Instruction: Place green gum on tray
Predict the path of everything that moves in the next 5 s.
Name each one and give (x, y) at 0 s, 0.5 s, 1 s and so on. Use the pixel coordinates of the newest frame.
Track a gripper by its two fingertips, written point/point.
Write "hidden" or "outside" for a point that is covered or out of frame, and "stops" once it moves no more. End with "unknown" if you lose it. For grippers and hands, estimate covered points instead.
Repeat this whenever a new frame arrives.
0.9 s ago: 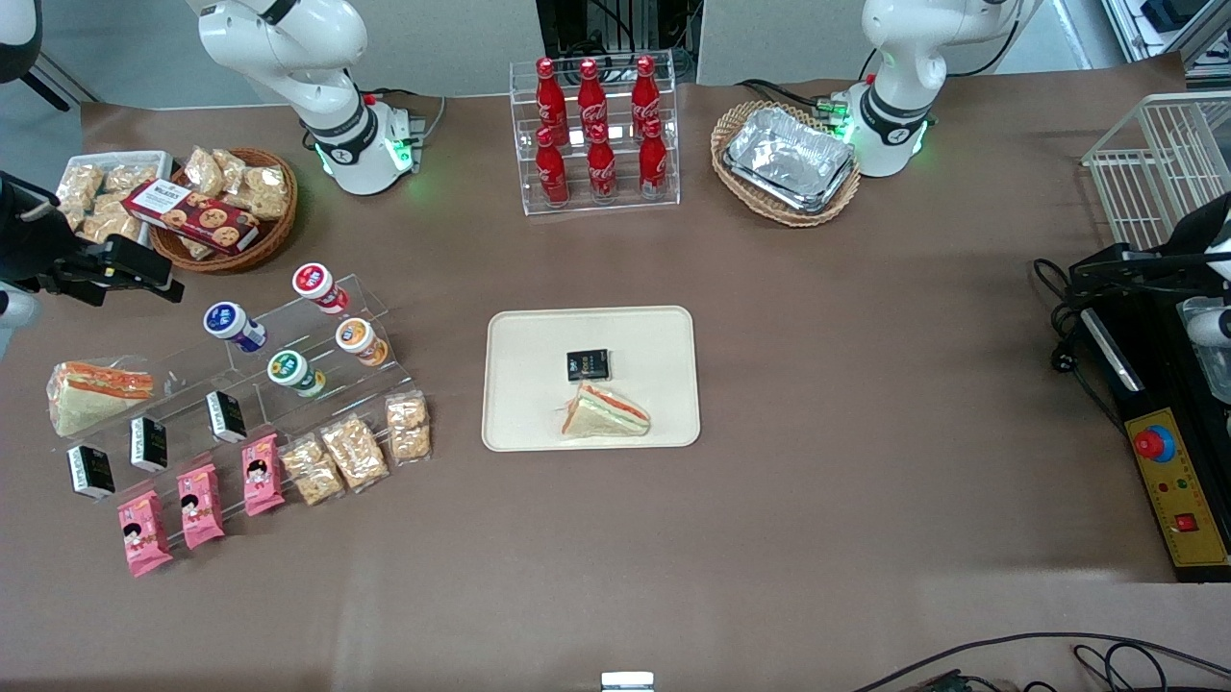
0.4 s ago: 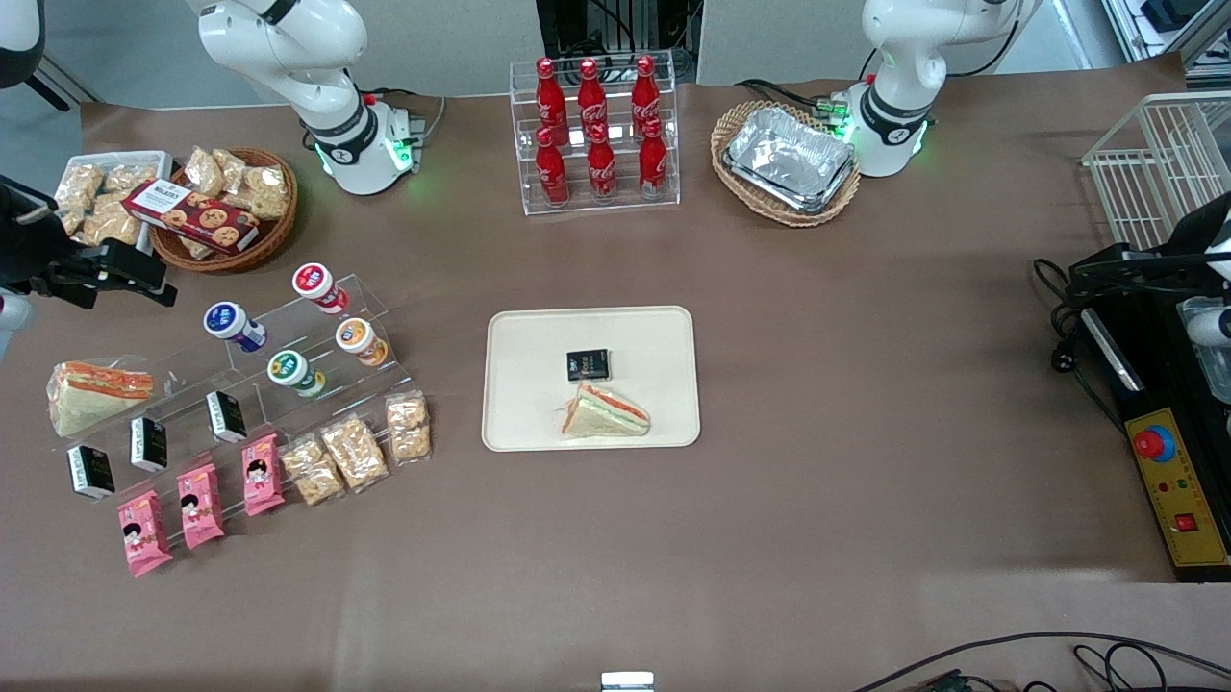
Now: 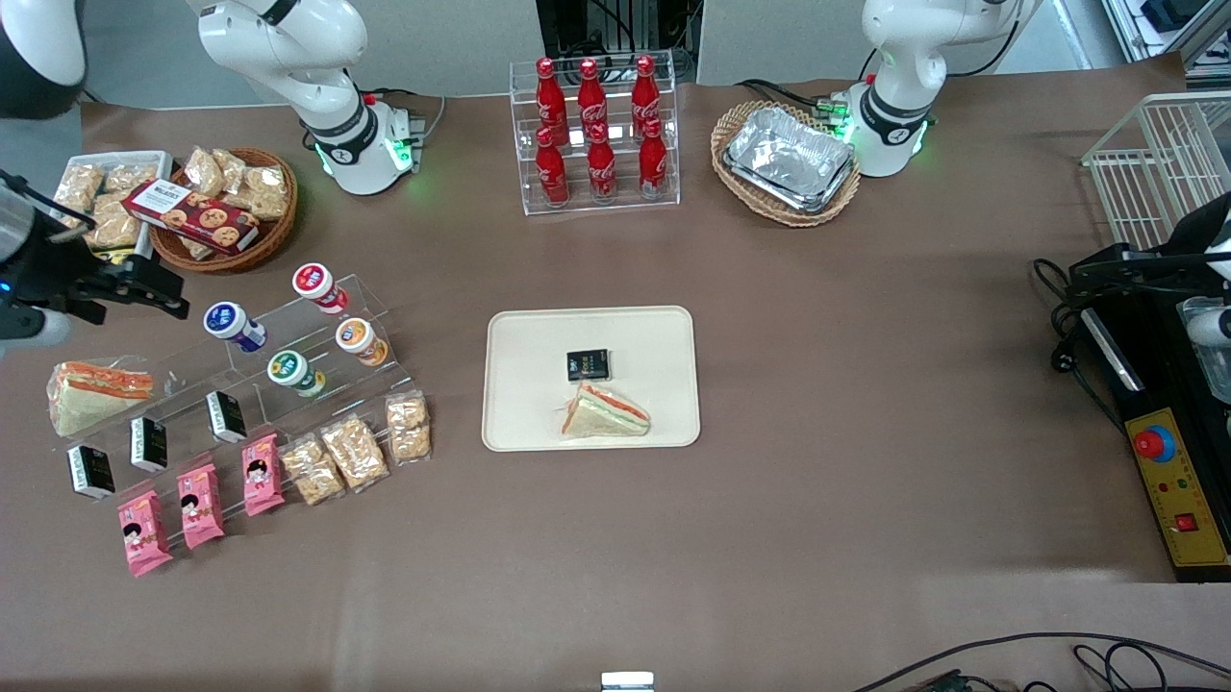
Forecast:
green-lidded gum bottle: (296, 373) (296, 373) (296, 373) (296, 373) (296, 373) (296, 373) (296, 373) (284, 373) (234, 362) (232, 330) (333, 317)
gripper: (109, 317)/(185, 312) (156, 345)/(226, 336) (204, 379)/(267, 366) (239, 386)/(297, 372) (255, 382)/(310, 368) (264, 379)/(318, 365) (280, 376)/(315, 367) (272, 378)/(305, 370) (211, 366)/(249, 356) (194, 319)/(237, 310) (326, 270)/(370, 268)

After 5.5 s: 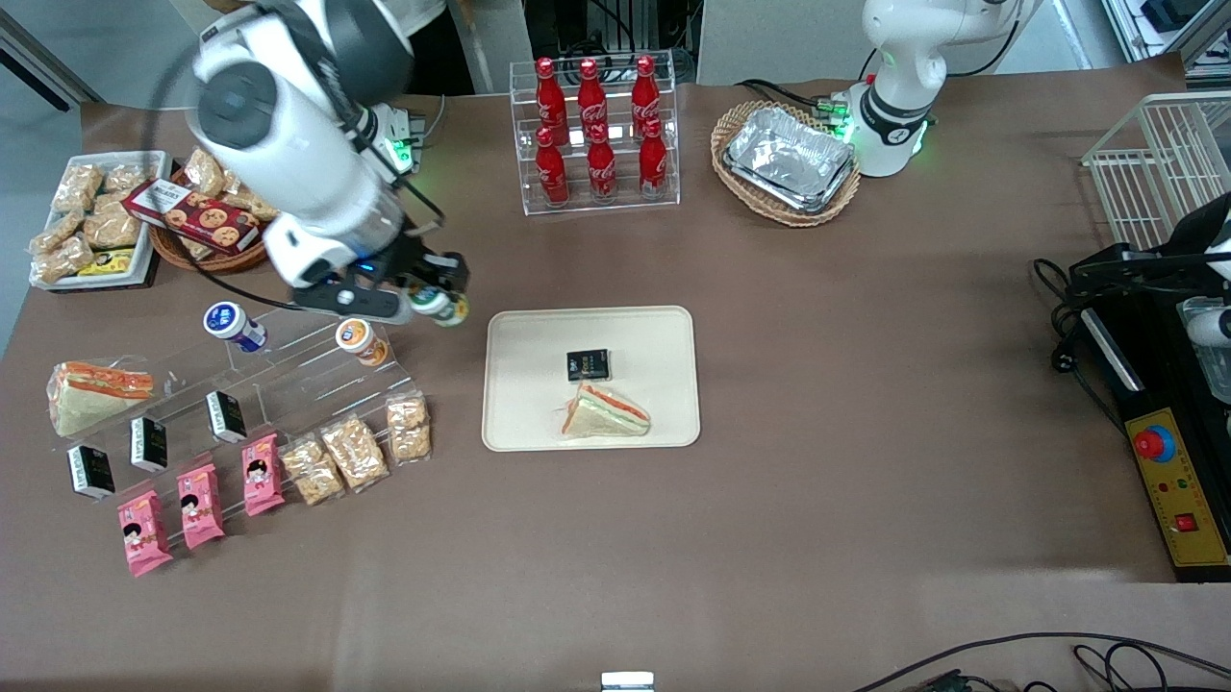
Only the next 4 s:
green-lidded gum bottle: (439, 304) (496, 316) (507, 335) stops
gripper: (420, 292)/(458, 296) (483, 307)/(515, 311) (495, 328)/(524, 333) (498, 342)/(527, 347) (488, 339)/(534, 347) (485, 341)/(532, 350) (456, 300)/(513, 311) (379, 268)/(447, 277) (162, 312)/(240, 304)

